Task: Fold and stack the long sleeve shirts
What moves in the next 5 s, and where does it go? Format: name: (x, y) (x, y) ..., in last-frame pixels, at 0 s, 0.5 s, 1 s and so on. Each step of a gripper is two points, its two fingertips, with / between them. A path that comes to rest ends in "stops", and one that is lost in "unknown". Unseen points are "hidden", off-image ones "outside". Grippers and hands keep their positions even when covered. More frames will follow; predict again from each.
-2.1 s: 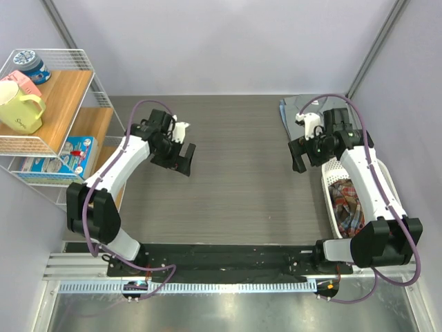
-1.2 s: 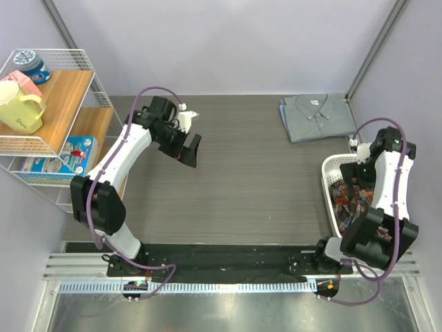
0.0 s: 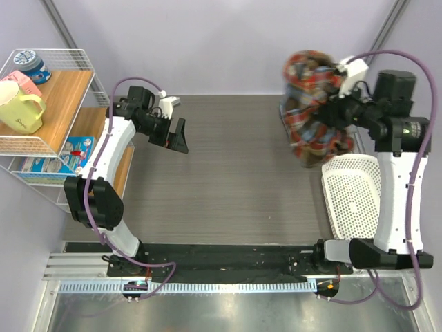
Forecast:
red plaid long sleeve shirt: (315, 108) (247, 152) (240, 172) (239, 171) (227, 171) (221, 175) (221, 172) (222, 171) (225, 172) (229, 172) (229, 172)
robot's left gripper: (172, 146)/(189, 151) (163, 142)/(181, 148) (194, 180)/(206, 195) (204, 182)/(207, 184) (171, 168)/(171, 168) (168, 177)/(168, 177) (162, 175)/(162, 176) (153, 169)/(153, 170) (161, 171)/(169, 185) (190, 133)/(201, 139) (213, 142)/(213, 142)
robot's right gripper: (318, 114)/(322, 112) (294, 126)/(313, 127) (269, 181)/(285, 173) (261, 177)/(278, 168) (283, 167)/(286, 165) (258, 165)/(271, 155) (269, 161)/(269, 161) (295, 140)/(295, 140) (295, 154)/(295, 154) (297, 158)/(297, 158) (296, 161)/(297, 161)

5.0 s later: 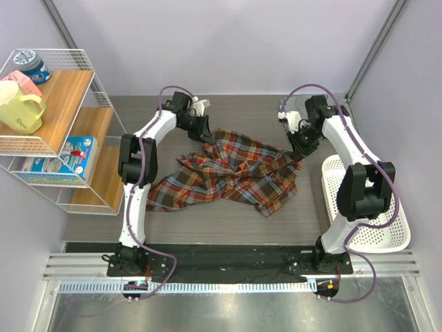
red plaid long sleeve shirt: (229, 172) (229, 170) (228, 168) (228, 166) (233, 163) (231, 172) (231, 172) (232, 165) (227, 124) (226, 104) (245, 92)
robot's left gripper: (211, 143)/(214, 143) (209, 108)/(209, 108) (220, 121)/(220, 121) (217, 116)/(218, 116) (227, 128)/(228, 131) (190, 148)/(192, 158) (182, 155)/(184, 163) (182, 152)/(182, 153) (160, 87)/(160, 87) (141, 73)/(142, 74) (87, 66)/(88, 66)
robot's right gripper: (296, 160)/(296, 160) (299, 164)/(300, 164) (273, 151)/(288, 139) (256, 145)/(265, 134) (276, 119)/(276, 119) (288, 127)/(289, 126) (290, 126)/(290, 126) (297, 118)/(297, 118) (313, 66)/(313, 66) (320, 39)/(320, 39) (393, 28)/(393, 28)

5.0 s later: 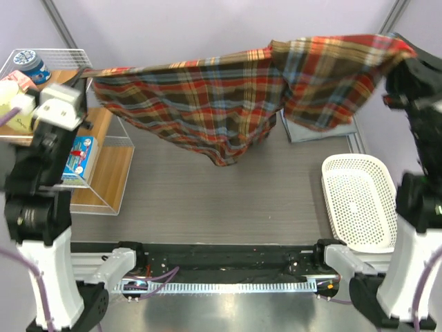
red plaid long sleeve shirt: (246, 91) (229, 128) (230, 189) (231, 190) (227, 189) (220, 185) stops
robot's left gripper: (87, 66)/(88, 66) (90, 28)/(90, 29) (140, 86)/(155, 95) (168, 140)/(181, 153) (167, 176)/(177, 187) (150, 156)/(160, 168) (154, 184)/(162, 195) (150, 177)/(159, 190) (152, 178)/(161, 190) (147, 200)/(155, 213) (157, 162)/(169, 176)
robot's right gripper: (393, 28)/(394, 28) outside (287, 84)/(304, 76) (286, 130)/(296, 124) (283, 165)/(288, 163) (283, 164)/(288, 162) (279, 168)/(284, 165) (282, 169)/(291, 162) (280, 204)/(286, 196) (289, 213)/(294, 203) (273, 168)/(286, 161)

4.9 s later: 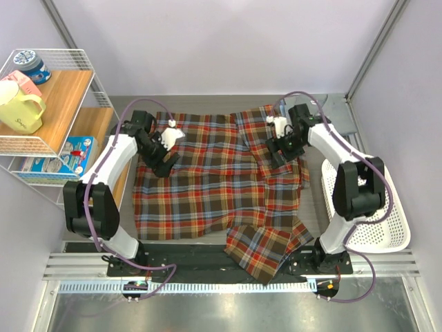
robot's left gripper: (157, 162)/(169, 176) (158, 156)/(171, 167) (157, 147)/(171, 157) (155, 143)/(169, 153) (156, 141)/(170, 151) (156, 140)/(170, 149) (157, 110)/(172, 118) (153, 102)/(164, 107) (155, 108)/(163, 111) (159, 114)/(163, 116) (162, 112)/(162, 112)
robot's right gripper: (273, 168)/(287, 161) (275, 169)/(288, 168) (279, 164)/(292, 164) (276, 164)/(287, 165) (277, 165)/(288, 165) (279, 164)/(280, 164) (272, 124)/(273, 124) (272, 113)/(272, 113) (271, 102)/(271, 102) (271, 99)/(271, 100) (274, 88)/(274, 88)

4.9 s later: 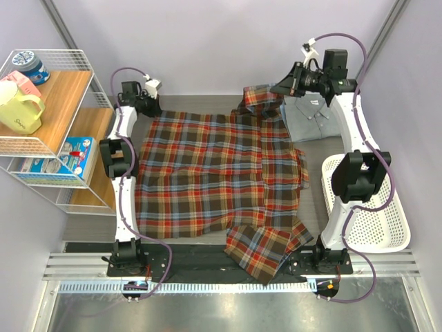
red plaid long sleeve shirt: (221, 181) (221, 181) (221, 184) (220, 185) (221, 186) (218, 188) (214, 186) (216, 180) (216, 181) (215, 189) (215, 194)
white wire rack with wooden shelves: (63, 133) (61, 137) (58, 144) stops
robot's left gripper: (162, 112)/(162, 112) (163, 106)/(164, 106) (165, 118)/(165, 118) (168, 107)/(168, 107) (165, 125)/(165, 125) (144, 131)/(144, 131) (136, 121)/(136, 121) (149, 119)/(149, 119) (148, 117)/(148, 117) (142, 133)/(142, 134) (141, 160)/(141, 161)
robot's right gripper: (272, 90)/(273, 90) (279, 85)/(280, 85) (281, 97)/(281, 97) (278, 106)/(279, 106) (278, 103)/(278, 103) (278, 103)/(278, 104) (270, 104)/(270, 104) (279, 71)/(279, 71) (285, 78)/(285, 78) (293, 108)/(293, 108) (274, 150)/(274, 150)

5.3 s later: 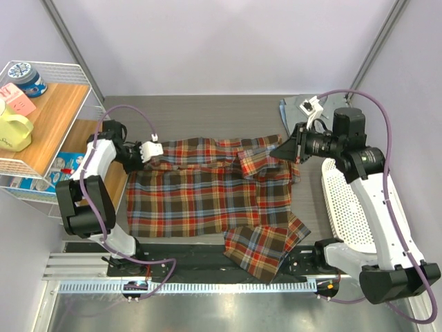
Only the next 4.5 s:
red plaid long sleeve shirt: (215, 196) (215, 196) (215, 196) (216, 196) (224, 191) stops
robot's left gripper: (142, 168)/(143, 169) (145, 156)/(147, 165) (160, 154)/(165, 162) (163, 156)/(169, 162) (170, 152)/(176, 158) (161, 155)/(165, 162) (160, 166)/(162, 172) (159, 165)/(160, 170) (159, 167)/(159, 167) (156, 161)/(157, 162)
robot's right gripper: (272, 152)/(272, 152) (261, 153)/(262, 153) (230, 162)/(236, 158) (258, 156)/(268, 152) (273, 160)/(283, 155) (271, 161)/(280, 157) (256, 168)/(265, 160) (255, 164)/(264, 157) (263, 160)/(263, 160) (269, 159)/(269, 159)

